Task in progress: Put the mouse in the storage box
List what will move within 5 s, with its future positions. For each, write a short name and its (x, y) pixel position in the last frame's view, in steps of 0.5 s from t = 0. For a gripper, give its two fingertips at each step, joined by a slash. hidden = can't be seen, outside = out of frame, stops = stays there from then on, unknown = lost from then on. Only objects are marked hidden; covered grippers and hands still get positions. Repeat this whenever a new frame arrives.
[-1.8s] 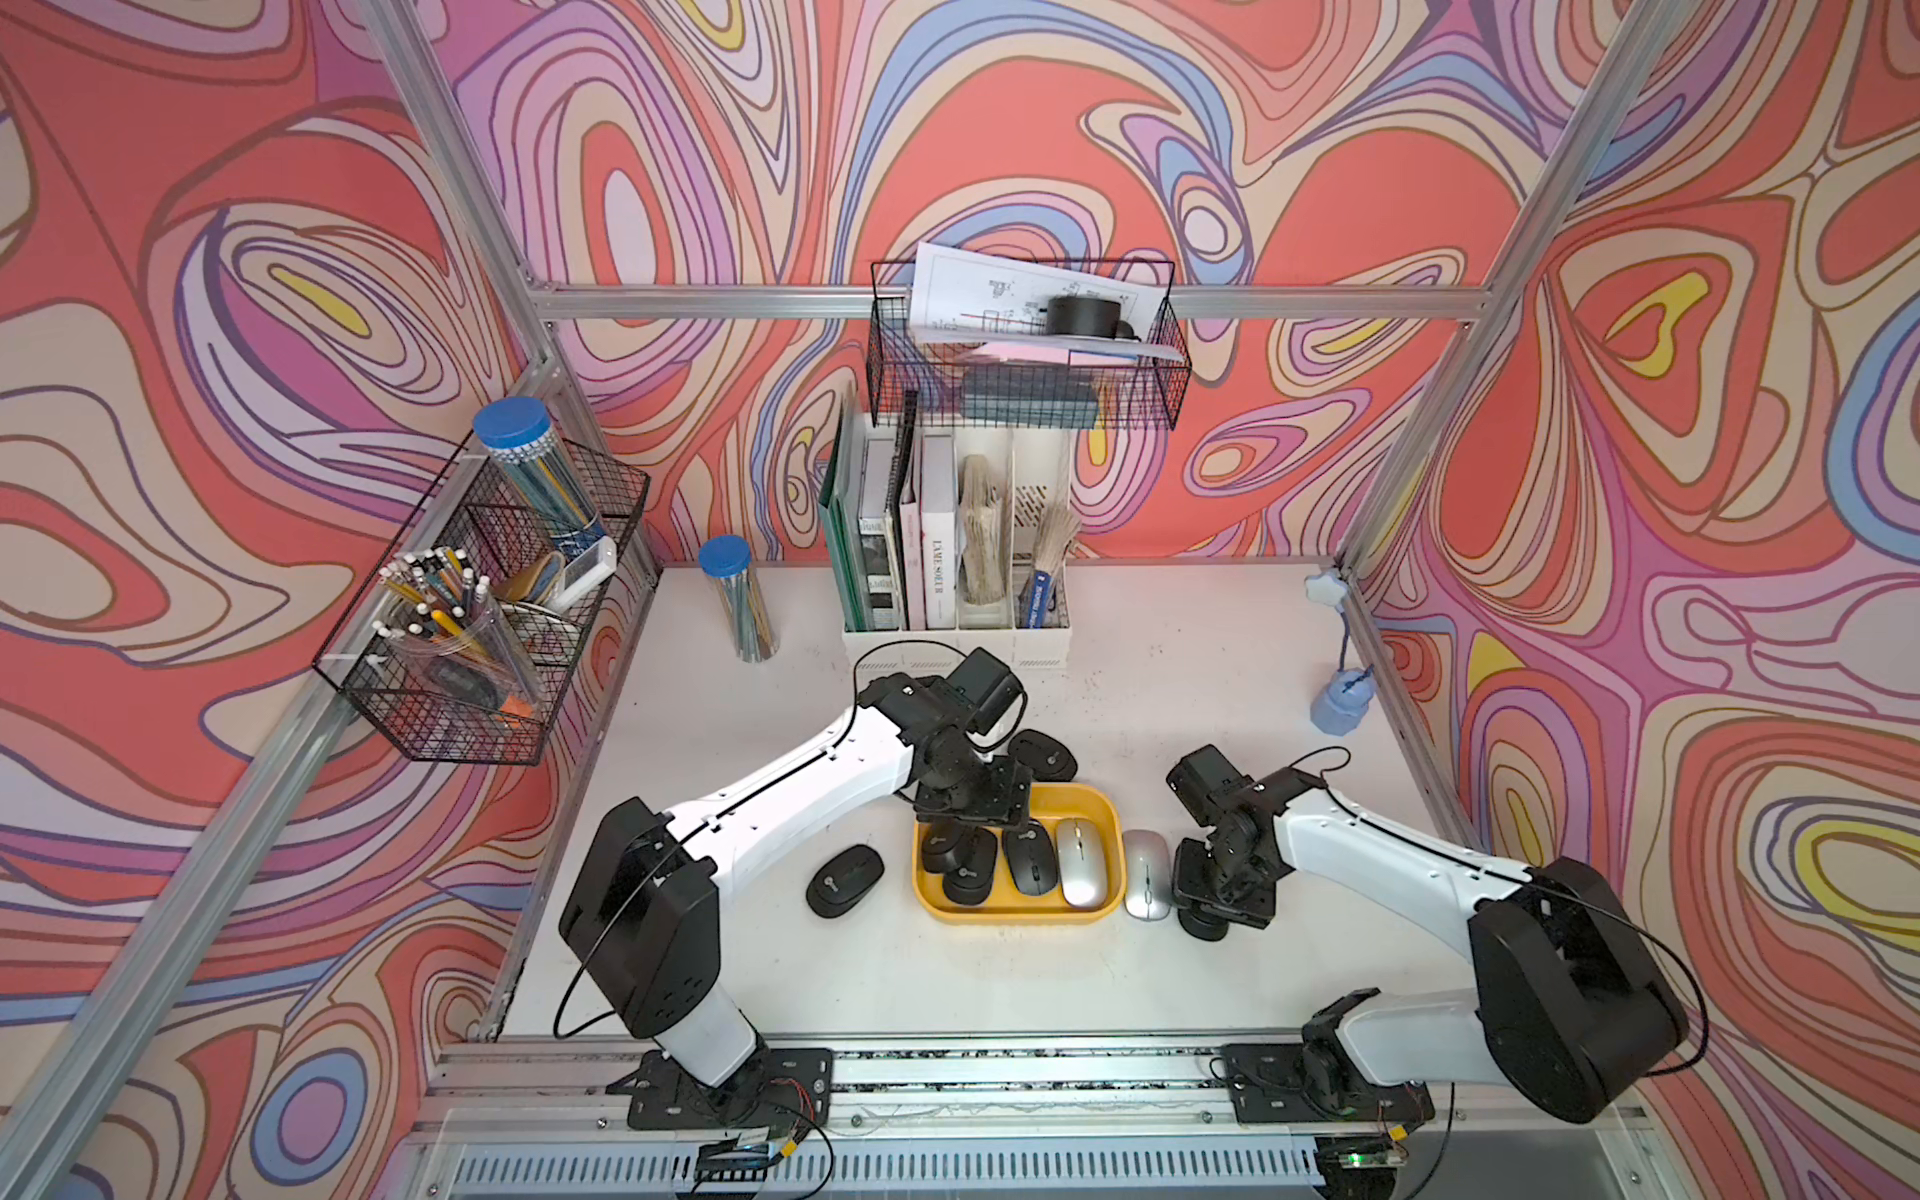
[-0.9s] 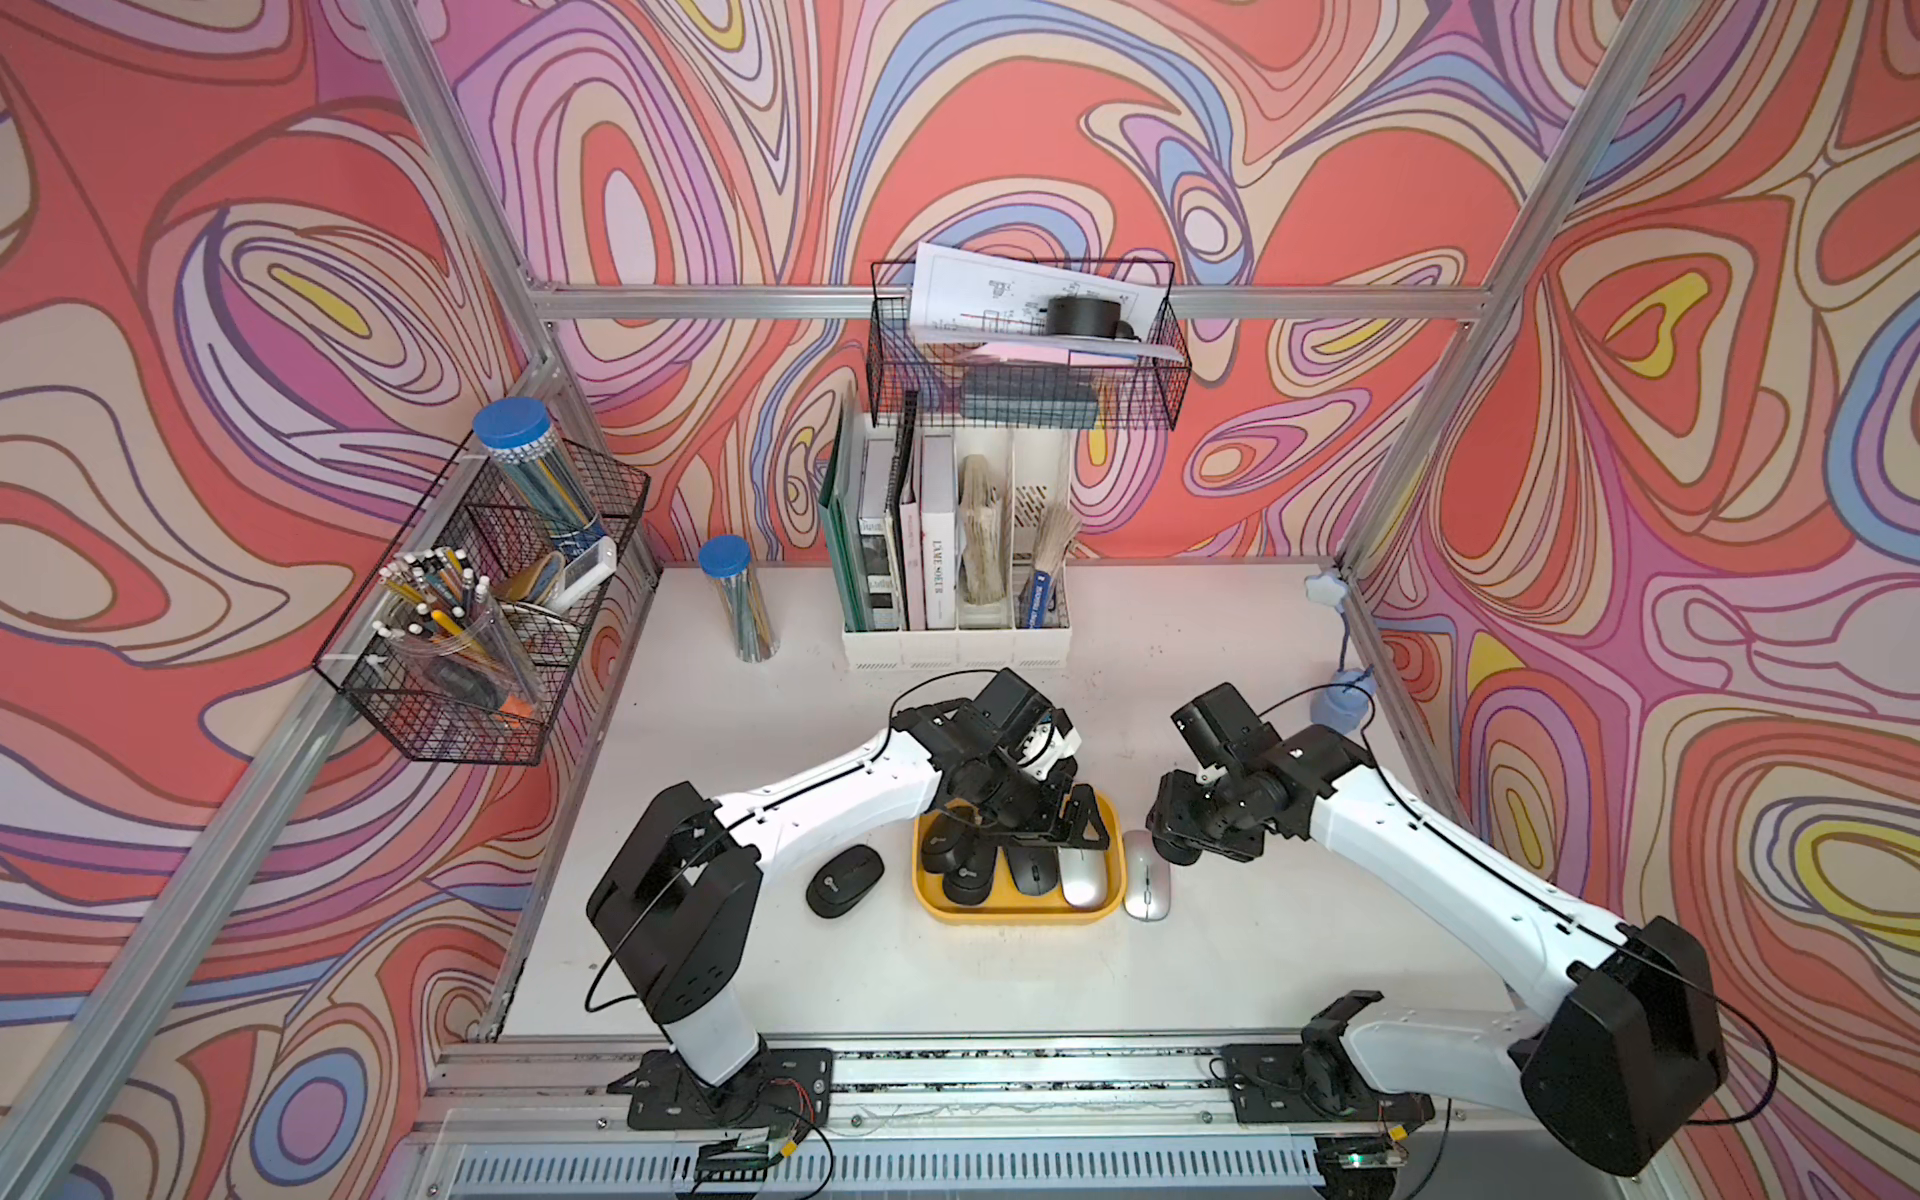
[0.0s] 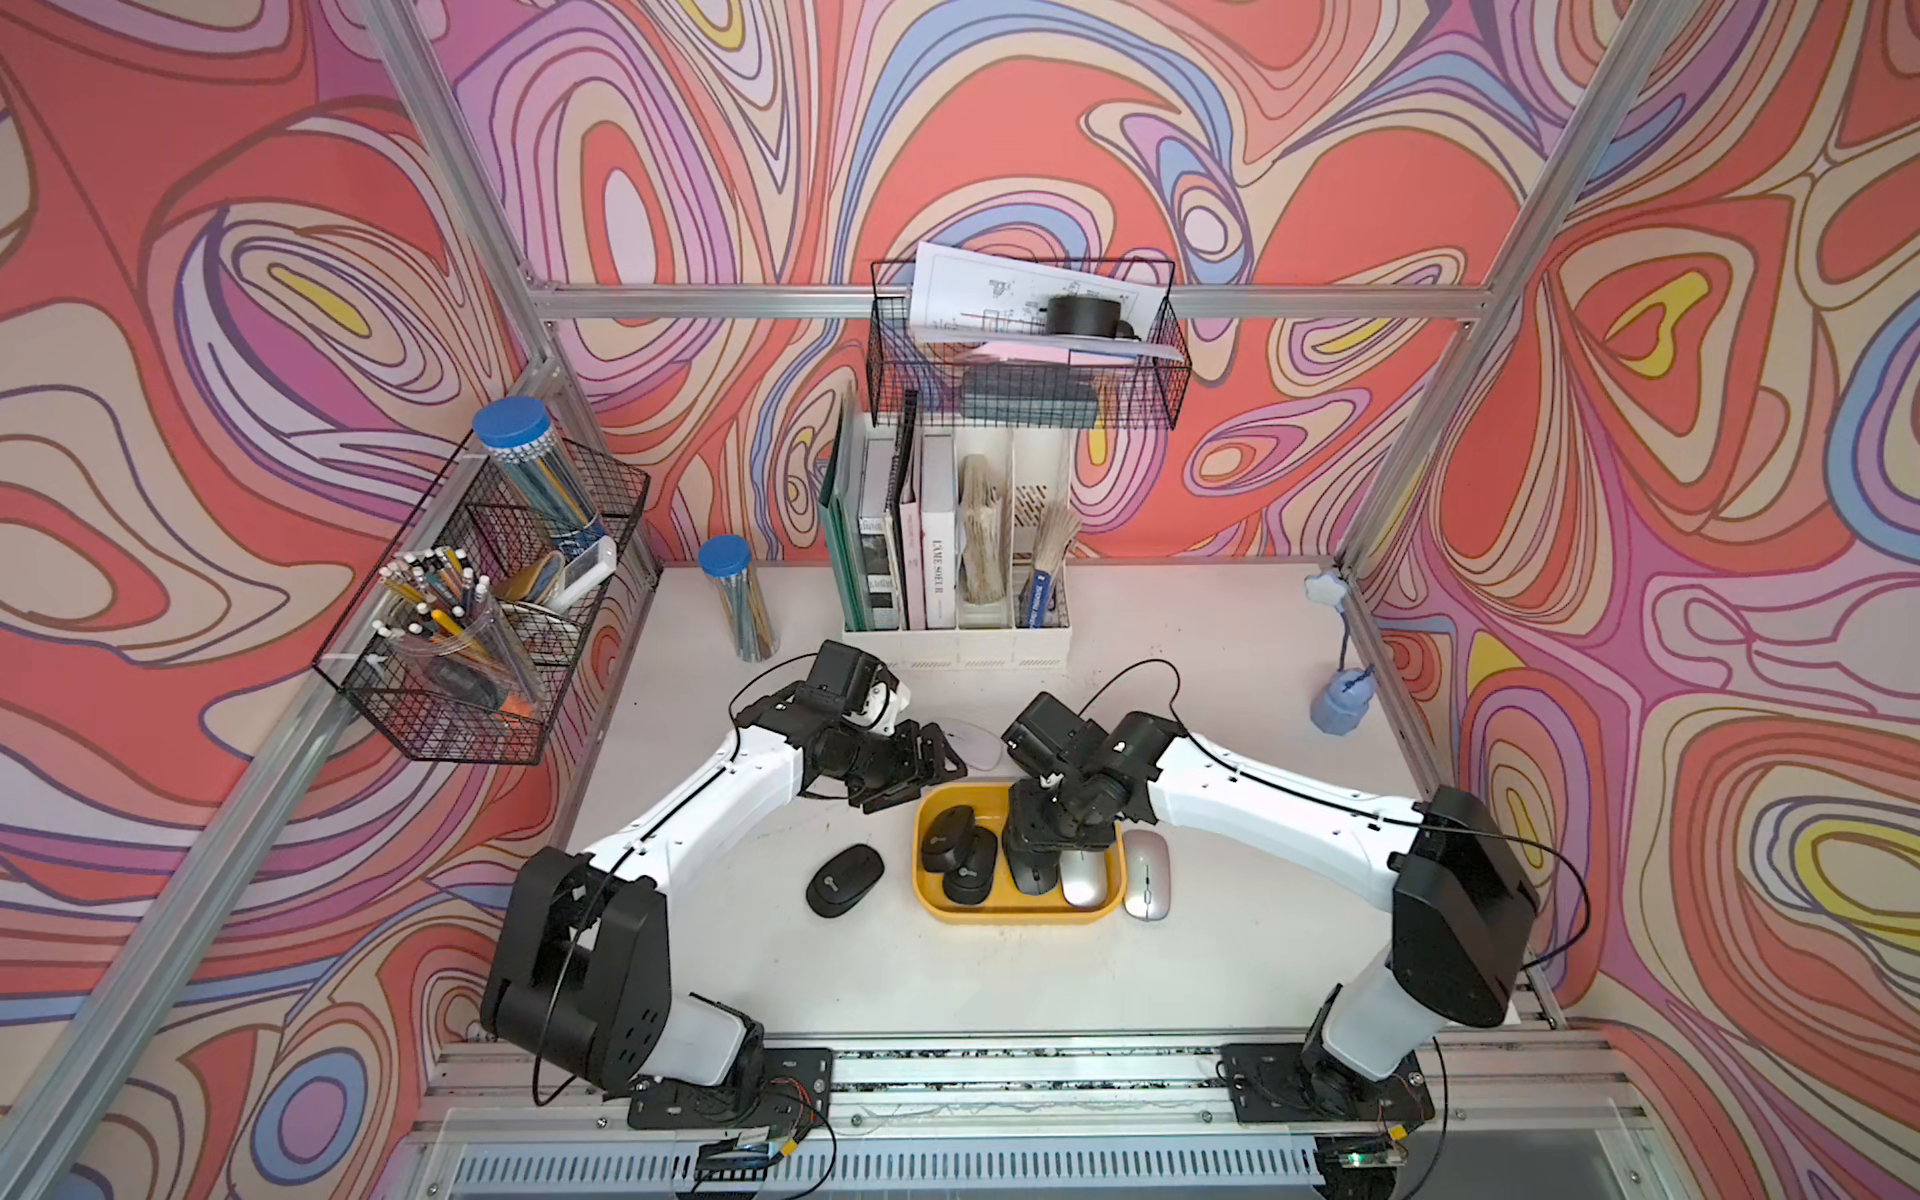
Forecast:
black mouse: (1032, 834) (1005, 858) (996, 867) stops
robot's left gripper: (920, 793)/(965, 772) (906, 800)/(952, 779) (904, 811)/(950, 789) (907, 827)/(952, 805) (908, 828)/(953, 805) (913, 822)/(959, 801) (992, 845)/(1043, 842) (1008, 842)/(1059, 840) (1004, 840)/(1056, 839) (1016, 852)/(1067, 852) (1020, 859)/(1073, 861)
robot's right gripper: (1012, 835)/(1058, 836) (981, 858)/(1027, 857) (978, 870)/(1024, 869) (975, 870)/(1022, 868) (972, 869)/(1027, 867) (1004, 829)/(1065, 829) (1139, 828)/(1201, 839) (1129, 860)/(1190, 869) (1118, 868)/(1178, 875) (1123, 874)/(1172, 880) (1134, 859)/(1181, 865)

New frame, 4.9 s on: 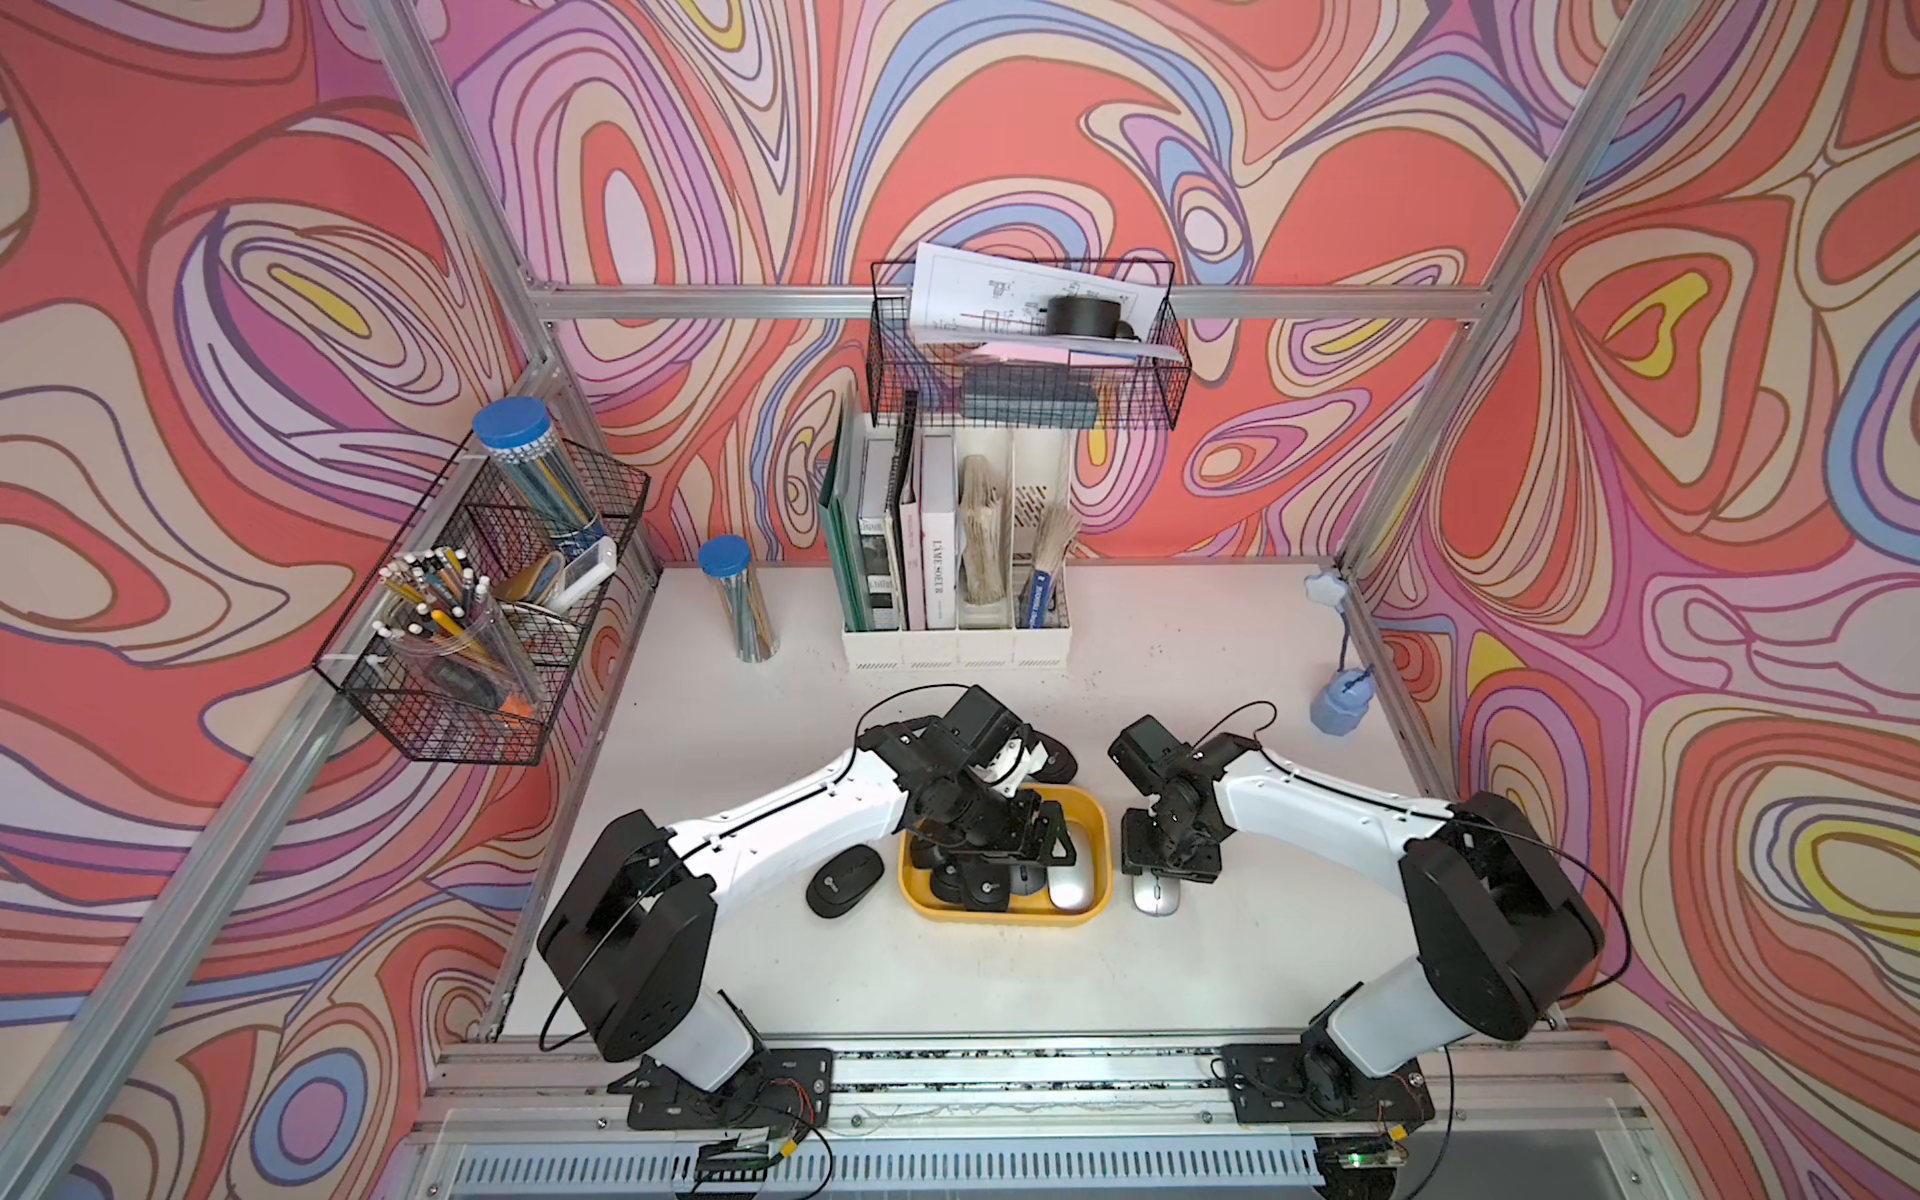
silver mouse: (1155, 873) (1140, 813) (1083, 825) (1026, 837) (1026, 855) stops
robot's left gripper: (1021, 860)/(1074, 861) (1005, 837)/(1059, 837) (905, 792)/(954, 773) (901, 805)/(949, 784) (900, 808)/(949, 787) (900, 809)/(949, 788) (900, 810)/(949, 789) (891, 804)/(941, 781) (855, 797)/(899, 761) stops
robot's right gripper: (1131, 868)/(1178, 874) (1115, 803)/(1162, 809) (1014, 818)/(1060, 814) (1001, 831)/(1046, 825) (998, 851)/(1042, 844) (996, 853)/(1044, 845) (996, 849)/(1048, 840) (969, 797)/(1025, 776) (955, 738)/(1002, 706) (939, 765)/(979, 721) (940, 761)/(970, 726)

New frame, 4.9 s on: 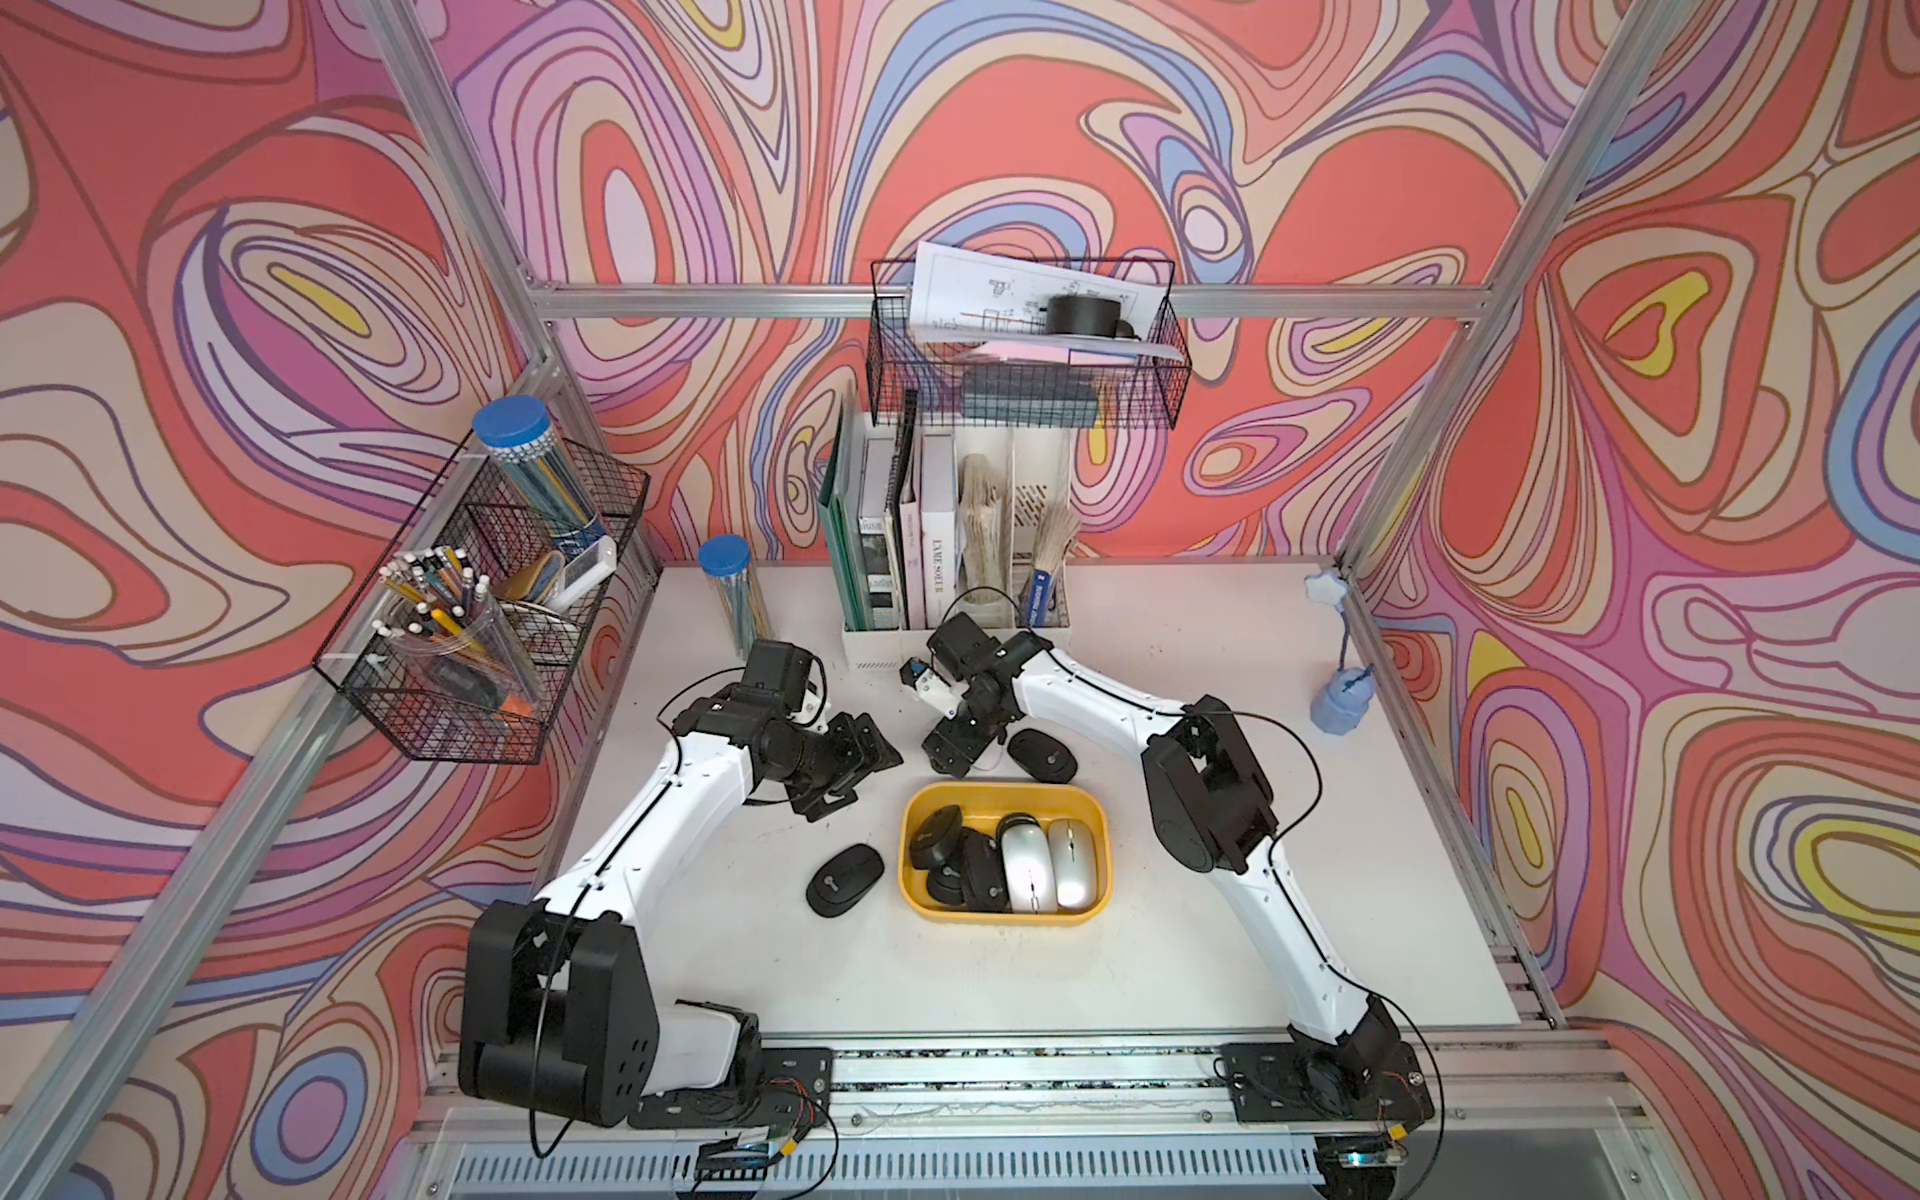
pale lavender mouse: (963, 741) (971, 737) (982, 728) (1018, 743) (1071, 811) (1071, 856) stops
robot's left gripper: (856, 796)/(900, 760) (861, 796)/(904, 760) (877, 787)/(917, 752) (908, 778)/(949, 752) (946, 794)/(988, 780) (960, 805)/(1003, 795) (958, 805)/(1001, 796) (956, 804)/(1001, 794) (957, 802)/(1003, 791) (959, 777)/(1006, 766) (956, 772)/(1005, 760)
robot's right gripper: (939, 767)/(973, 725) (944, 748)/(970, 721) (943, 723)/(972, 697) (975, 726)/(1010, 704) (1038, 801)/(1081, 795) (1036, 843)/(1081, 842) (1040, 852)/(1085, 850) (1038, 851)/(1086, 846) (1045, 836)/(1097, 829) (1055, 761)/(1107, 744) (1017, 759)/(1066, 727)

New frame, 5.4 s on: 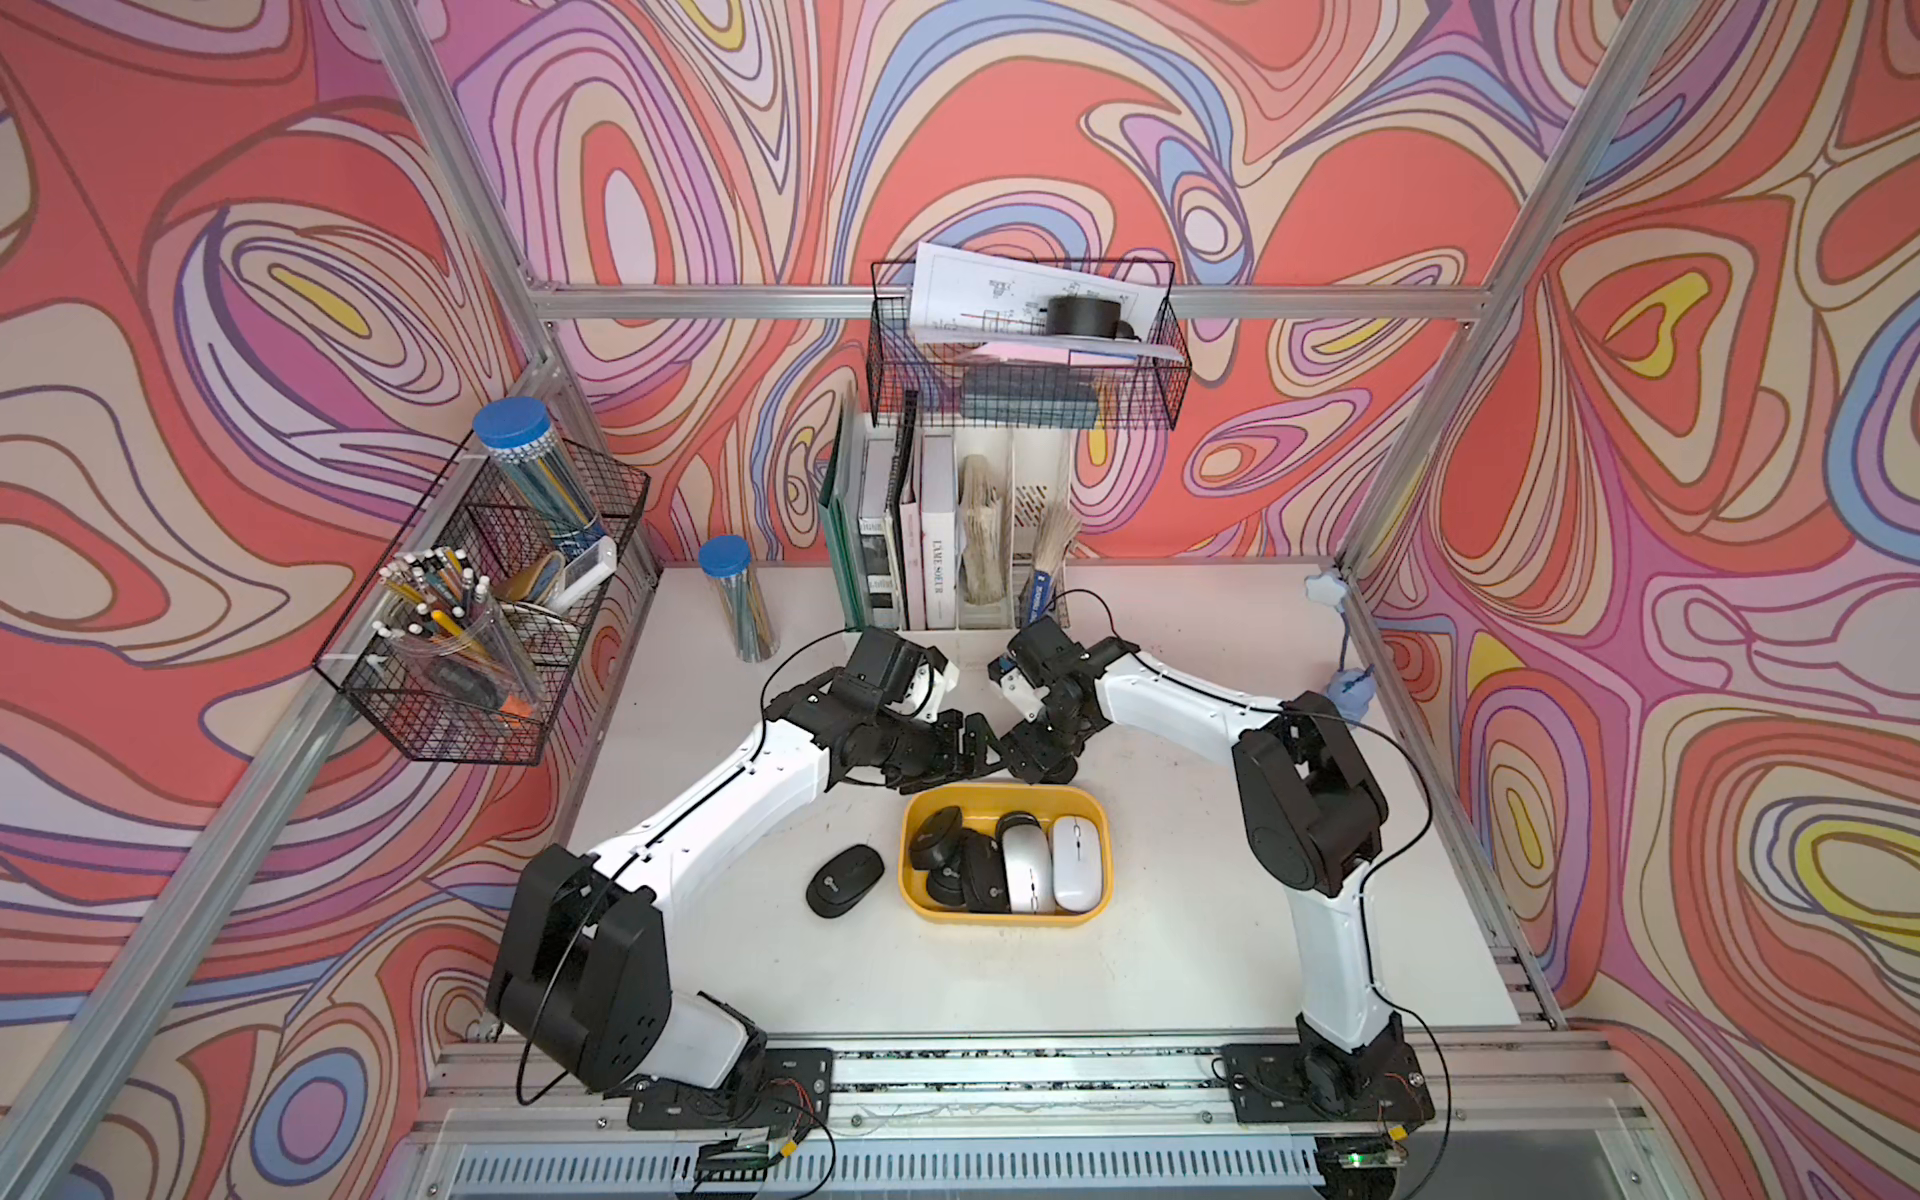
black mouse: (1041, 756) (1043, 753) (1089, 729) (1096, 734) (1104, 733) (1066, 753) (1025, 813) (1008, 835) stops
robot's left gripper: (961, 775)/(1009, 762) (961, 788)/(1008, 775) (961, 788)/(1008, 775) (964, 789)/(1011, 776) (983, 779)/(1029, 764) (973, 783)/(1018, 767) (883, 785)/(931, 760) (876, 812)/(925, 787) (874, 818)/(923, 793) (871, 829)/(920, 804) (865, 834)/(916, 810)
robot's right gripper: (1015, 770)/(1059, 735) (1025, 774)/(1064, 744) (1069, 738)/(1107, 726) (1075, 746)/(1120, 737) (1090, 751)/(1130, 743) (1058, 757)/(1101, 745) (1008, 832)/(1050, 811) (998, 854)/(1039, 831) (989, 850)/(1029, 825) stops

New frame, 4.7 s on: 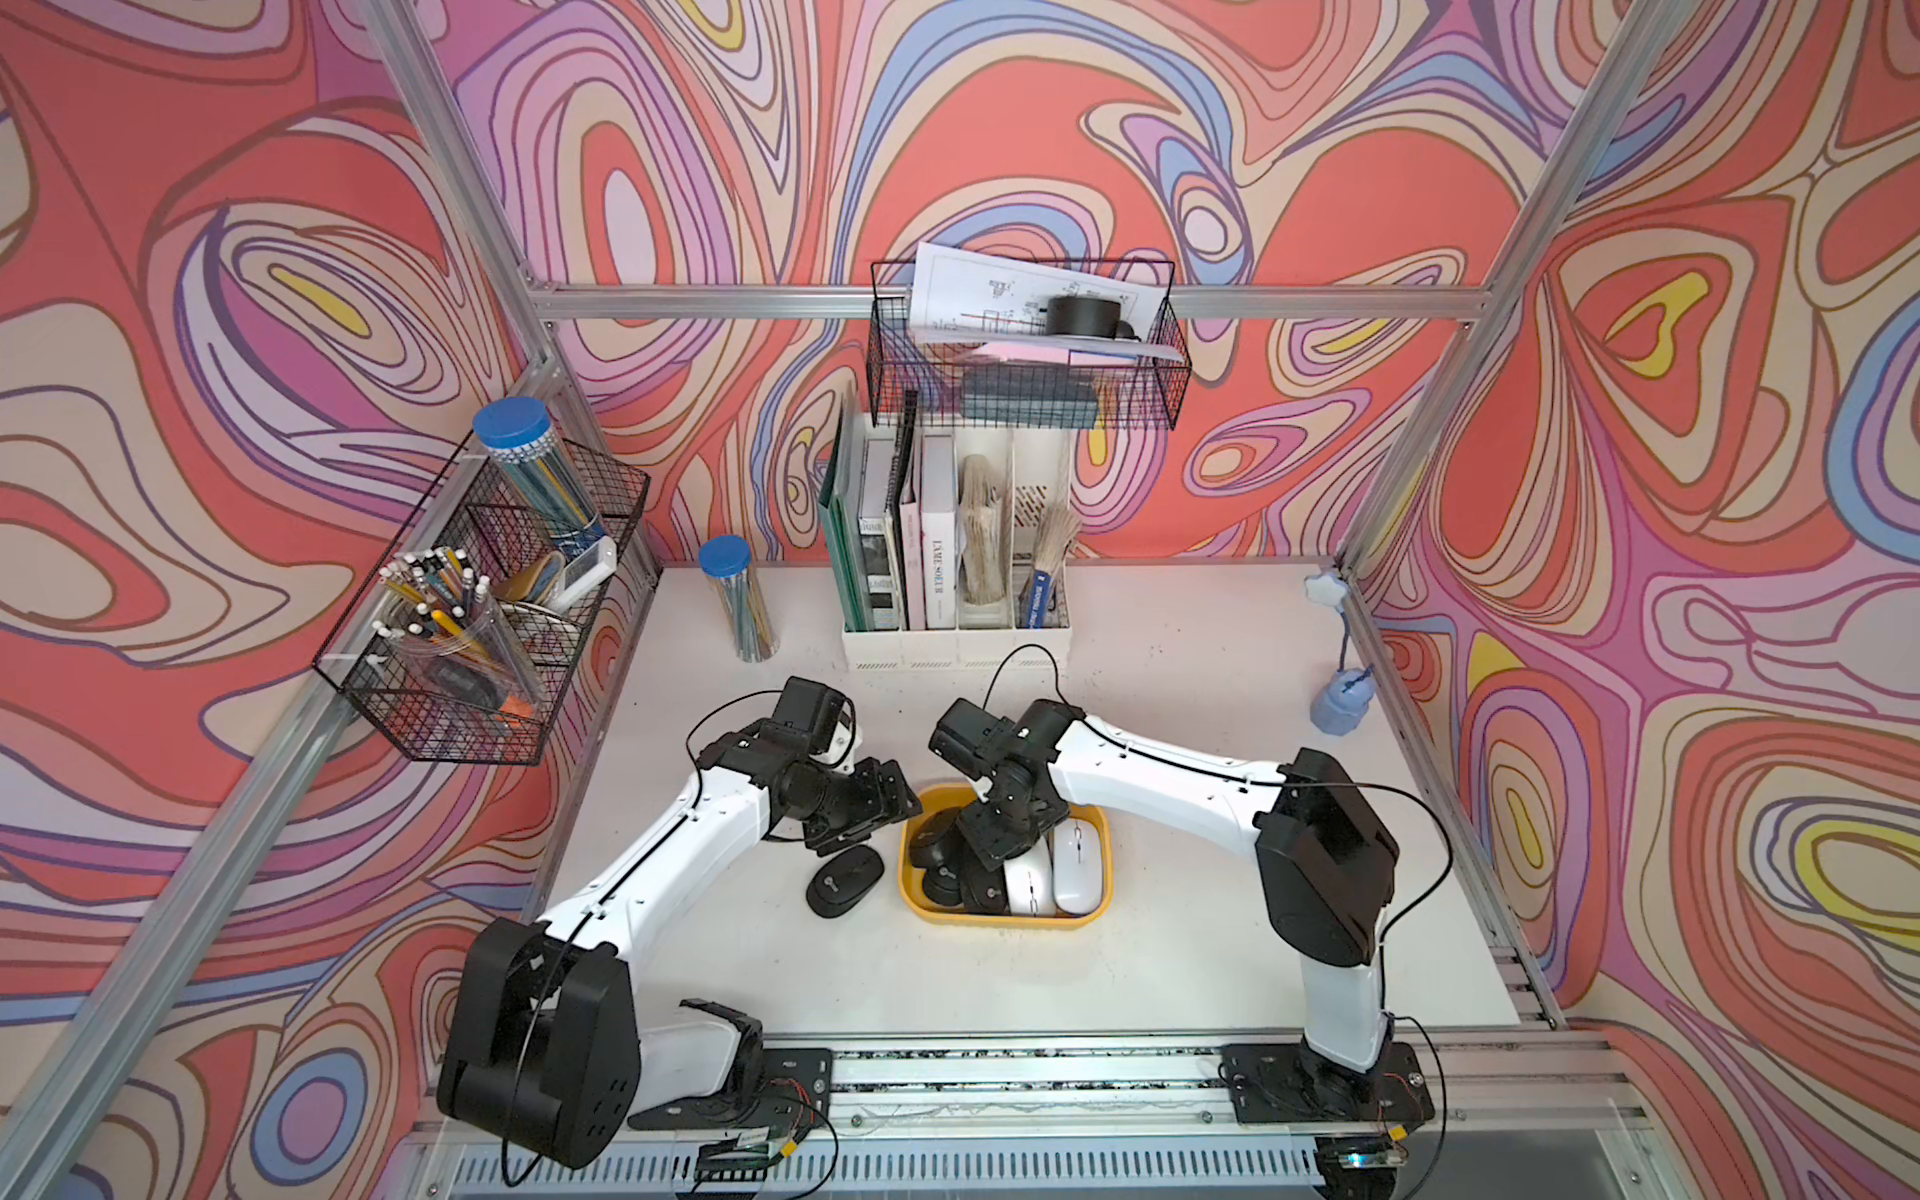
robot's left gripper: (869, 833)/(919, 809) (863, 837)/(914, 813) (849, 832)/(903, 809) (818, 853)/(882, 837) (799, 851)/(869, 854) (804, 870)/(879, 884) (805, 890)/(880, 904) (825, 898)/(880, 903) (820, 887)/(887, 888) (838, 870)/(892, 867) (845, 878)/(894, 876)
robot's right gripper: (984, 852)/(1028, 823) (973, 836)/(1017, 809) (973, 811)/(1019, 784) (1004, 821)/(1052, 796) (1028, 812)/(1086, 792) (1043, 811)/(1103, 792) (1050, 808)/(1110, 790) (1054, 802)/(1110, 787) (1050, 804)/(1106, 788) (1042, 798)/(1099, 782) (976, 861)/(1020, 845)

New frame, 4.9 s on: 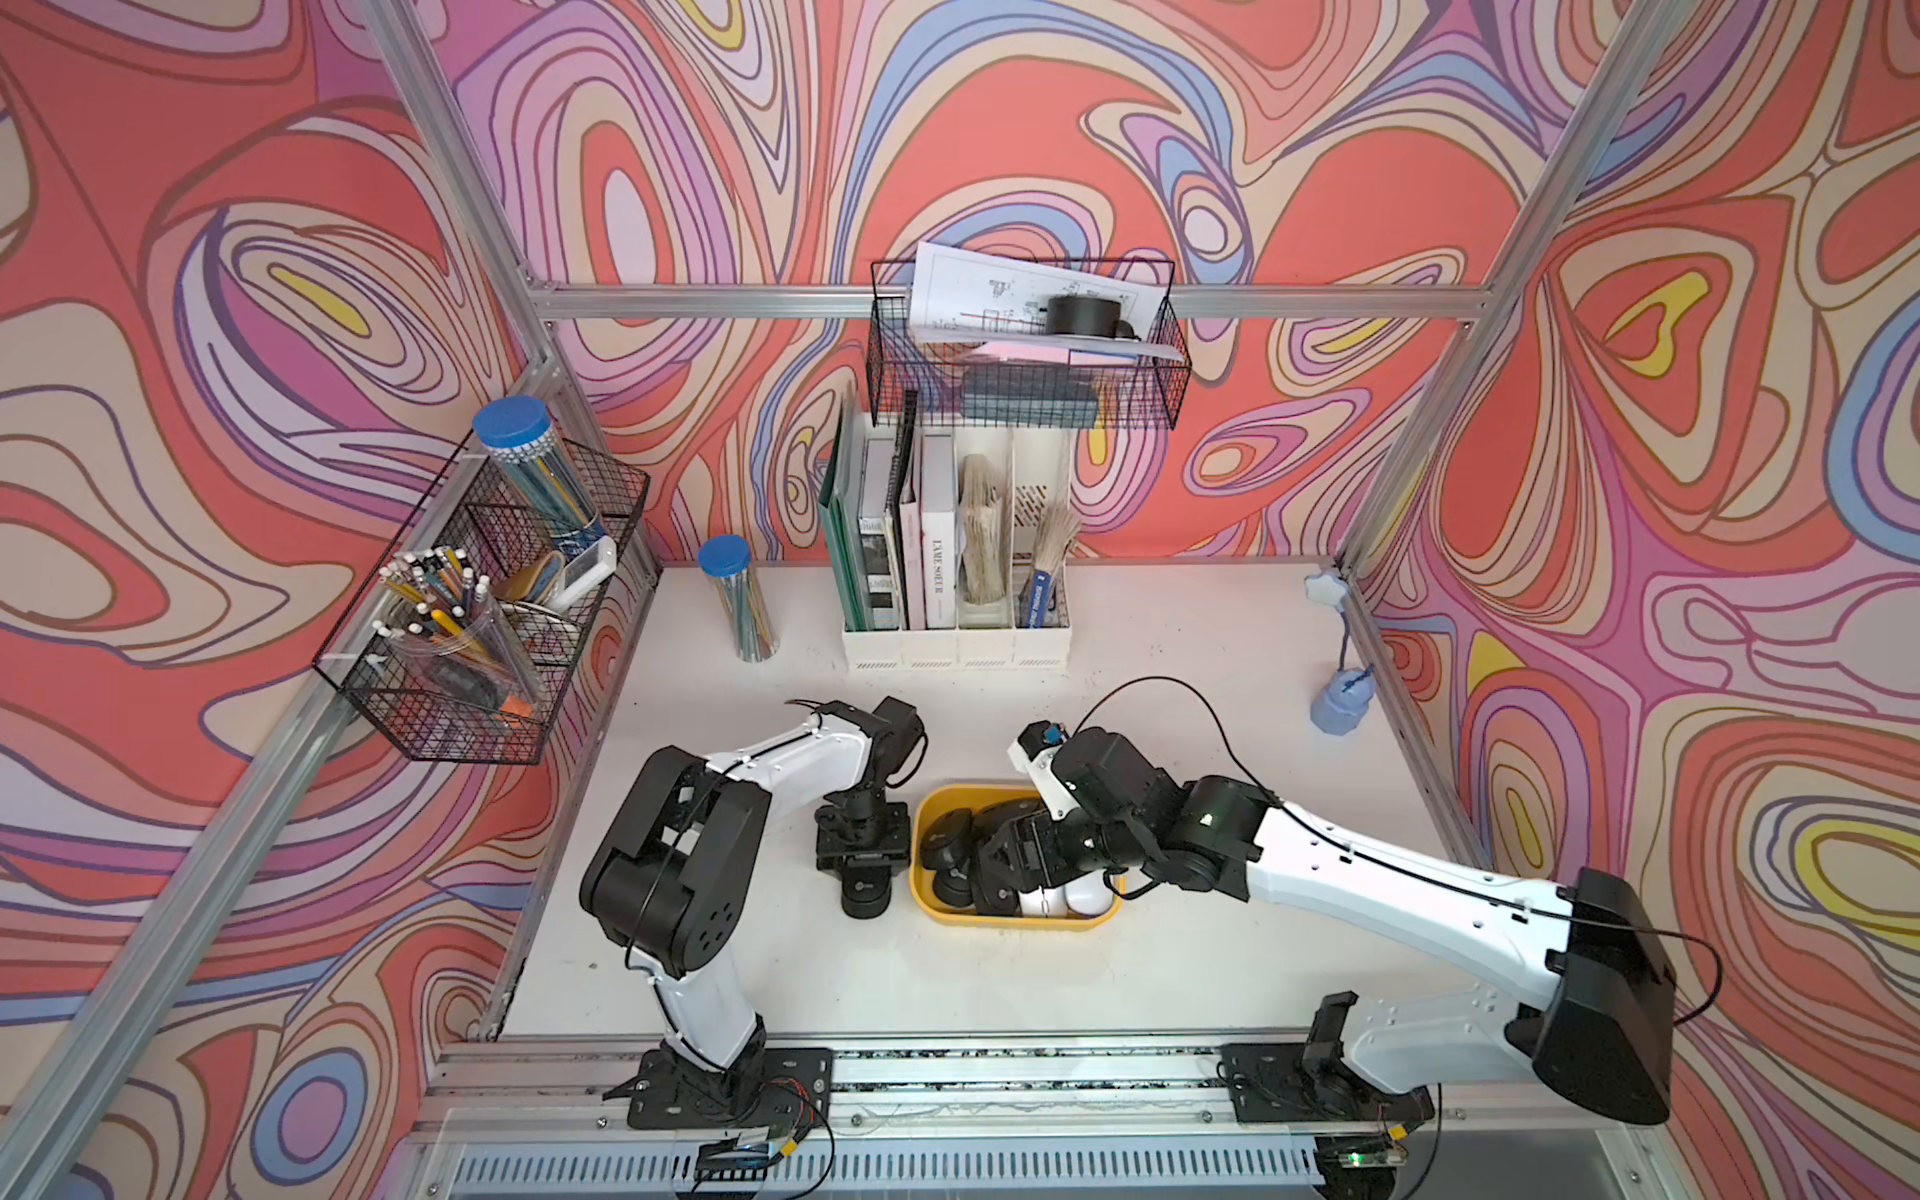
black mouse: (864, 882) (857, 863) (866, 839) (943, 834) (996, 855) (1015, 868) stops
robot's left gripper: (845, 878)/(894, 875) (835, 883)/(884, 880) (844, 825)/(896, 821) (926, 805)/(978, 810) (985, 841)/(1035, 854) (997, 852)/(1047, 863) (1006, 860)/(1055, 872) (997, 858)/(1063, 875) (982, 841)/(1059, 865) (818, 727)/(907, 740) (737, 706)/(824, 701)
robot's right gripper: (985, 858)/(1030, 842) (960, 866)/(1004, 851) (981, 845)/(1027, 829) (1044, 822)/(1094, 810) (1072, 828)/(1123, 817) (1089, 843)/(1141, 832) (1097, 851)/(1150, 841) (1095, 852)/(1150, 841) (1099, 848)/(1158, 837) (1129, 755)/(1217, 743) (1176, 671)/(1260, 670)

